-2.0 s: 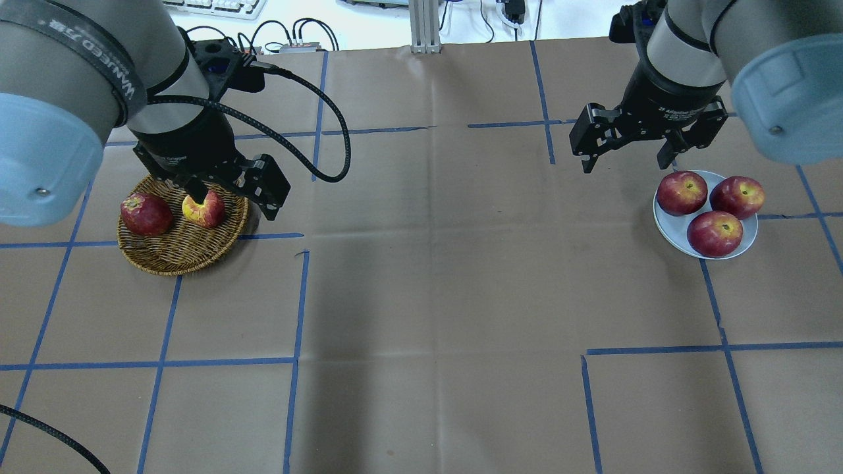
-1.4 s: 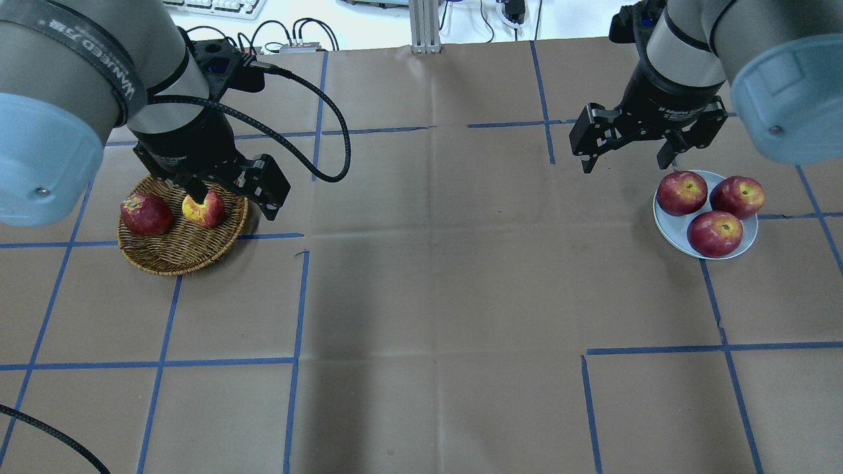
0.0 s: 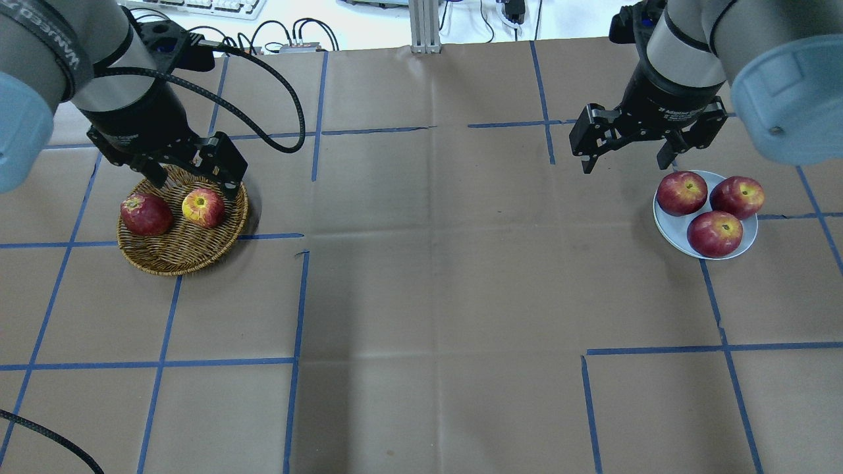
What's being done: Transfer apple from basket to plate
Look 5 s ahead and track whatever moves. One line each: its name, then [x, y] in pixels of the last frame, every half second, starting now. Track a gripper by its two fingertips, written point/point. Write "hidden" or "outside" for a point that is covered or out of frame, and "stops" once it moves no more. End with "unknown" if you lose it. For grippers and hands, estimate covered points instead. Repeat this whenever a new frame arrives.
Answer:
yellow-red apple: [203, 208] [203, 208] [203, 208] [203, 208] [203, 208] [203, 203] [204, 199] [248, 188] [335, 192] [418, 213] [437, 221]
robot's left gripper: [164, 180]/[229, 191] [163, 175]/[217, 186] [169, 186]/[213, 198] [169, 189]/[211, 199] [178, 194]/[218, 203] [191, 209]/[228, 217] [198, 208]/[223, 214] [237, 191]/[263, 193] [361, 200]/[388, 199] [415, 218]/[440, 217] [422, 225]/[448, 224]

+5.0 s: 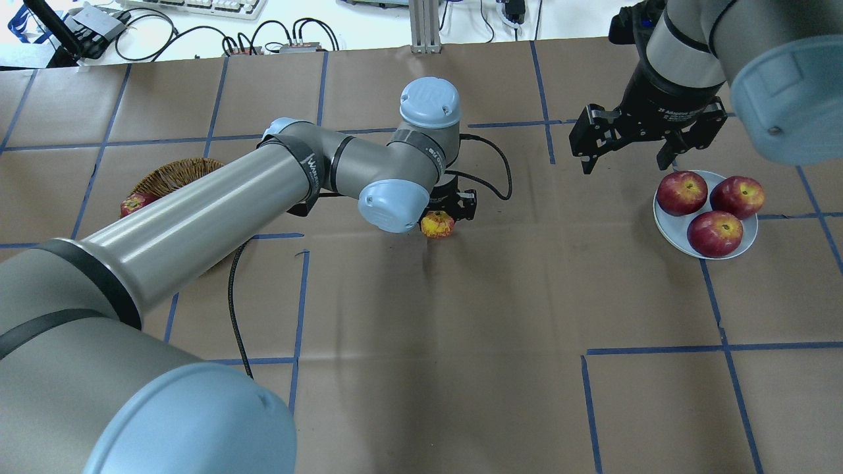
robot's left gripper: [422, 225]/[448, 224] [421, 225]/[447, 225] [411, 223]/[456, 221] [403, 196]/[451, 193] [325, 167]/[384, 164] [235, 173]/[299, 175] [226, 183]/[289, 186] [218, 176]/[283, 181] [202, 179]/[268, 188] [209, 178]/[274, 187] [210, 177]/[275, 186]
robot's right gripper: [588, 167]/[658, 164] [588, 167]/[658, 164] [588, 167]/[658, 164] [588, 167]/[658, 164] [589, 165]/[658, 162] [566, 149]/[636, 147] [466, 142]/[530, 141] [408, 175]/[464, 176] [406, 198]/[455, 199] [414, 208]/[459, 208] [418, 216]/[460, 216]

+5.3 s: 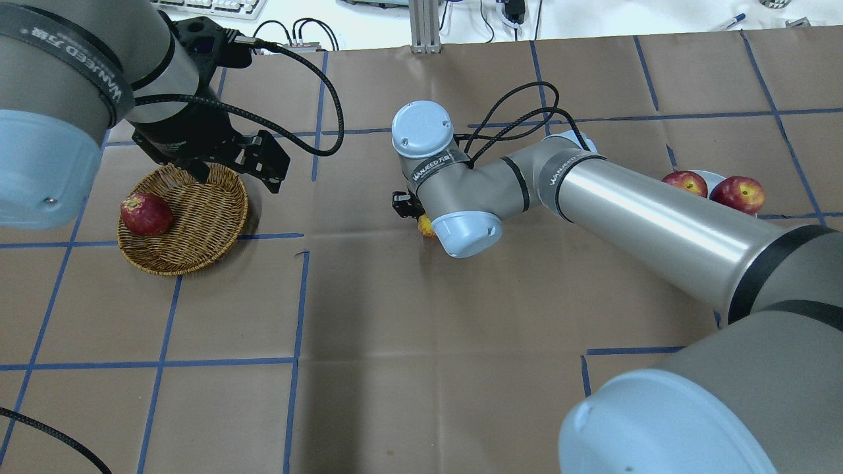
yellow-red apple: [436, 219] [465, 188] [549, 159] [675, 153] [732, 169] [732, 183] [729, 188] stops
robot's right gripper: [425, 215]/[455, 215] [442, 186]/[469, 187] [546, 154]/[577, 151] [675, 154]/[705, 145] [716, 178]/[743, 168] [713, 186]/[738, 177] [712, 192]/[738, 182] [714, 185]/[759, 167] [723, 166]/[773, 147] [687, 144]/[746, 130] [616, 152]/[684, 145]

